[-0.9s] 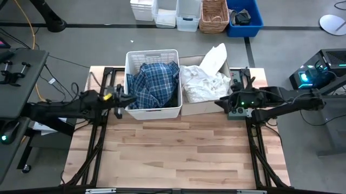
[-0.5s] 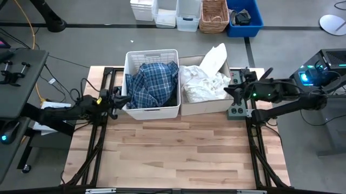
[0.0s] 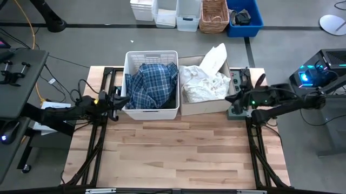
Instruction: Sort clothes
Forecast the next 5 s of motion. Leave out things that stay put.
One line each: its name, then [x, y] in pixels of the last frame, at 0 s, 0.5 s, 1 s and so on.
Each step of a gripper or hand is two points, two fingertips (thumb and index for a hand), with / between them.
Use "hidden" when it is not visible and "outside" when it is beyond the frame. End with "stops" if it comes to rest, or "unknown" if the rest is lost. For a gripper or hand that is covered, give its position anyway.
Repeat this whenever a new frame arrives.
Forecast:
human hand: outside outside outside outside outside outside outside [3, 129]/[11, 129] [6, 126]/[14, 126] [8, 123]/[17, 123] [7, 124]/[17, 123]
robot's right gripper: [226, 98]/[226, 98] [220, 110]/[220, 110] [214, 119]/[214, 119] [213, 114]/[213, 114] [214, 124]/[214, 124] stops

